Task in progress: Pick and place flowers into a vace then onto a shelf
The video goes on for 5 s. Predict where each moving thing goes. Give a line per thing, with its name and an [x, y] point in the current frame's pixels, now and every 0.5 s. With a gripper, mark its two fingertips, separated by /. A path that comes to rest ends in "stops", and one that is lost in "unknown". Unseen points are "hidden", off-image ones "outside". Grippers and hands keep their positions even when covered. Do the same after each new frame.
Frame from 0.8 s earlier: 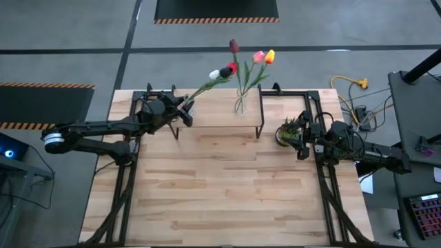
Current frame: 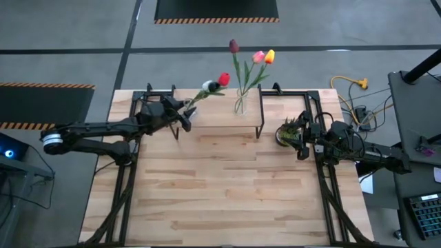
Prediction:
robot's left gripper: [191, 101]/[195, 106] [187, 98]/[195, 108] [180, 104]/[187, 116] [182, 125]/[183, 134] [175, 142]/[175, 143] [169, 148]/[169, 148] [170, 149]/[170, 149] [170, 149]/[170, 149] [173, 150]/[173, 150] [176, 152]/[176, 152] [177, 153]/[177, 153]
robot's right gripper: [282, 137]/[282, 126] [281, 138]/[282, 126] [281, 138]/[282, 127] [281, 138]/[282, 127] [281, 138]/[281, 127] [283, 142]/[282, 132] [281, 141]/[280, 136] [279, 140]/[279, 140] stops

